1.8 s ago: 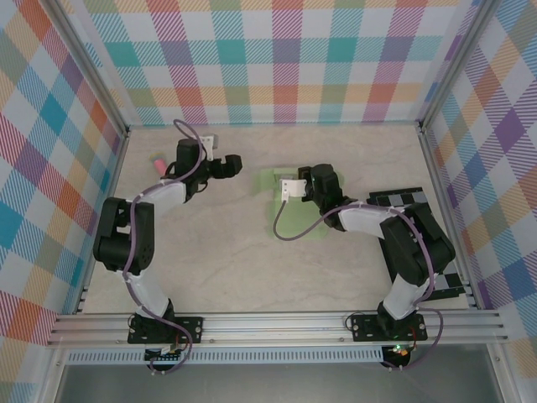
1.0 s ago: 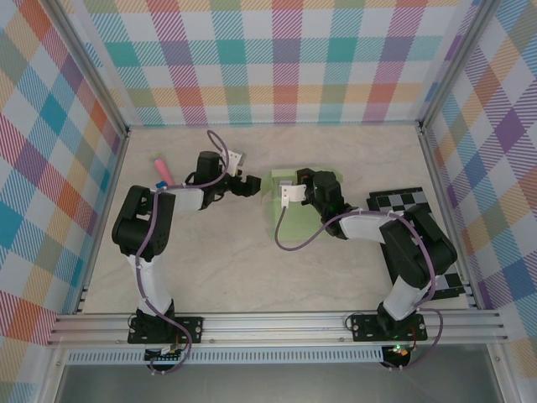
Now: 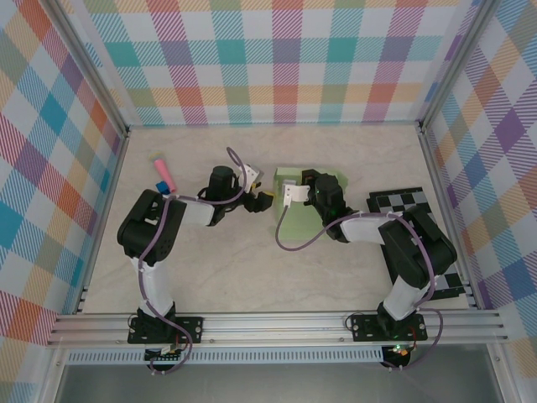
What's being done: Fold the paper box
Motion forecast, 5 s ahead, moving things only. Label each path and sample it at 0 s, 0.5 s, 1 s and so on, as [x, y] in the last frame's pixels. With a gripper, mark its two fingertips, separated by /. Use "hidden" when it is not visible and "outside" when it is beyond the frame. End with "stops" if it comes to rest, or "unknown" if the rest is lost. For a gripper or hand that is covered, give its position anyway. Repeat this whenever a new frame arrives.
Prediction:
light green paper box: [305, 201] [308, 200] [311, 208] [303, 222] [295, 231] [297, 228] [300, 220] [304, 212] [304, 206] stops
robot's left gripper: [262, 185]/[274, 196] [269, 176]/[278, 186] [273, 180]/[283, 189] [264, 195]/[277, 209] [263, 192]/[276, 206] [264, 196]/[277, 209] [262, 194]/[275, 208] [259, 188]/[271, 202] [266, 195]/[282, 211] [260, 199]/[275, 216] [256, 190]/[272, 204]
robot's right gripper: [303, 172]/[303, 172] [305, 172]/[305, 172] [306, 175]/[306, 175] [297, 188]/[297, 188] [296, 193]/[296, 193] [296, 193]/[296, 193] [299, 179]/[299, 179] [306, 177]/[306, 177] [307, 174]/[307, 174] stops

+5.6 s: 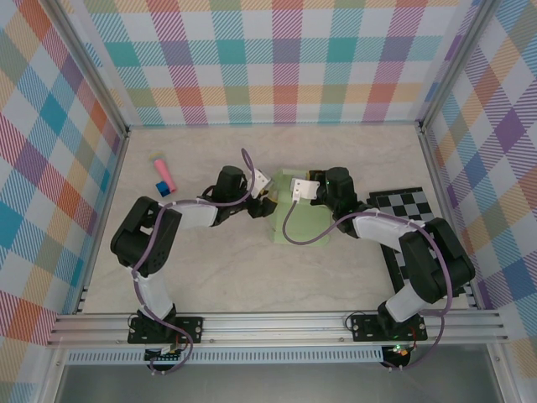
light green paper box: [303, 207] [303, 207] [301, 210] [302, 213] [302, 216] stops
robot's left gripper: [268, 193]/[277, 203] [269, 199]/[277, 209] [265, 206]/[273, 215] [274, 211]/[276, 218] [272, 208]/[275, 216] [267, 206]/[274, 217] [257, 193]/[266, 205] [268, 189]/[275, 200] [276, 191]/[283, 201] [277, 190]/[285, 199] [278, 189]/[283, 193]
robot's right gripper: [309, 174]/[309, 174] [308, 175]/[308, 175] [307, 178]/[307, 178] [306, 180]/[306, 180] [303, 185]/[303, 185] [299, 186]/[299, 186] [299, 186]/[299, 186] [300, 186]/[300, 186] [302, 187]/[302, 187] [300, 191]/[300, 191] [298, 192]/[298, 192]

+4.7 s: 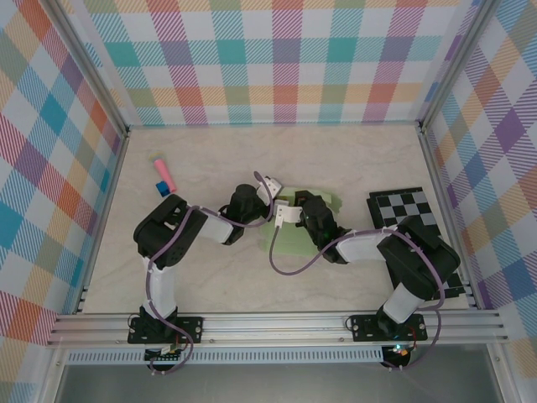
light green paper box: [296, 220] [300, 217] [302, 211] [303, 208] [300, 210] [302, 212] [305, 215] stops
robot's left gripper: [277, 189]/[284, 196] [279, 190]/[284, 194] [285, 184]/[289, 188] [287, 178]/[290, 182] [287, 184]/[289, 188] [295, 184]/[296, 190] [298, 181]/[300, 188] [293, 181]/[299, 193] [283, 183]/[293, 198] [280, 183]/[291, 199] [278, 187]/[285, 199]
robot's right gripper: [296, 193]/[296, 193] [296, 200]/[297, 192] [310, 203]/[322, 184] [326, 166]/[338, 160] [327, 169]/[338, 162] [312, 189]/[321, 184] [309, 188]/[320, 183] [309, 193]/[317, 190] stops

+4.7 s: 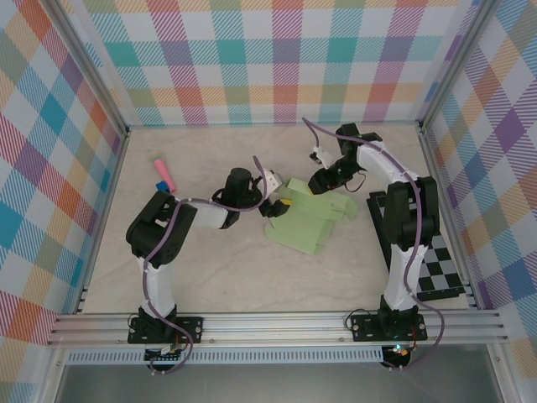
light green paper box: [306, 215] [306, 215] [306, 215] [306, 214] [305, 212] [302, 210] [300, 208] [300, 207] [301, 206] [301, 205] [297, 200]
robot's left gripper: [280, 185]/[290, 201] [278, 187]/[285, 198] [283, 186]/[288, 194] [286, 186]/[290, 192] [289, 183]/[293, 190] [294, 180]/[299, 188] [299, 178]/[305, 189] [305, 181]/[307, 183] [302, 180]/[303, 181] [296, 175]/[297, 176] [285, 169]/[286, 169]
robot's right gripper: [311, 192]/[319, 189] [311, 192]/[319, 189] [311, 192]/[319, 188] [310, 191]/[318, 188] [309, 191]/[317, 188] [308, 191]/[316, 188] [309, 192]/[317, 189] [311, 191]/[320, 190] [316, 184]/[325, 183] [338, 165]/[350, 165] [338, 167]/[350, 169]

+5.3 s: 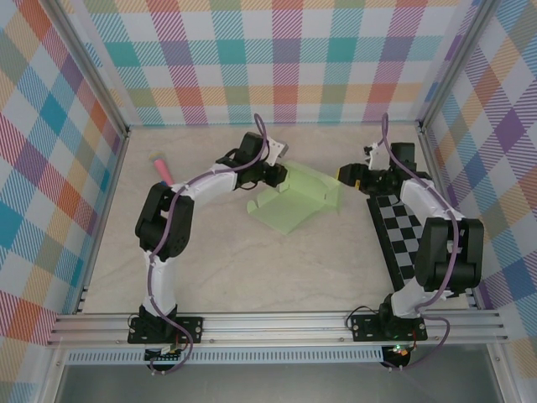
light green paper box: [295, 196] [287, 207] [288, 209] [294, 210] [300, 211] [300, 212] [304, 211] [309, 211] stops
robot's left gripper: [284, 173]/[284, 173] [273, 185]/[274, 185] [276, 182]/[277, 182] [288, 182]/[288, 183] [295, 183]/[296, 183] [295, 185]/[296, 186] [300, 186]/[301, 187] [306, 179]/[311, 186] [300, 185]/[307, 195] [287, 177]/[297, 188] [296, 176]/[305, 188]
robot's right gripper: [336, 176]/[345, 181] [333, 176]/[344, 179] [322, 179]/[332, 183] [308, 186]/[319, 181] [304, 171]/[320, 171] [297, 177]/[313, 179] [300, 170]/[314, 175] [309, 173]/[323, 178] [310, 172]/[325, 177] [307, 171]/[323, 174] [301, 168]/[318, 169]

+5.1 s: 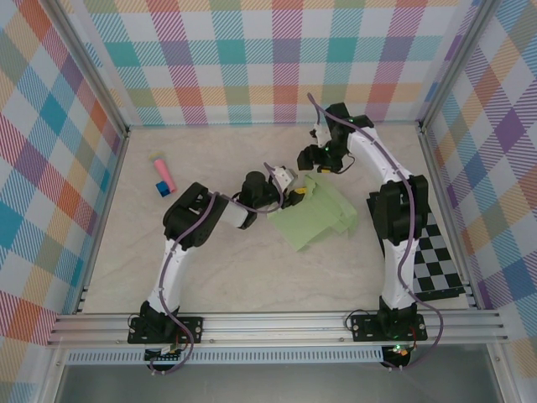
robot's left gripper: [298, 177]/[306, 189] [309, 178]/[314, 186] [313, 181]/[313, 183] stops
robot's right gripper: [301, 169]/[318, 171] [304, 172]/[321, 173] [307, 173]/[326, 174] [314, 170]/[332, 171] [309, 173]/[323, 174] [305, 169]/[316, 171] [303, 171]/[315, 173] [301, 173]/[313, 175] [299, 171]/[310, 175] [304, 163]/[320, 166] [311, 164]/[327, 164]

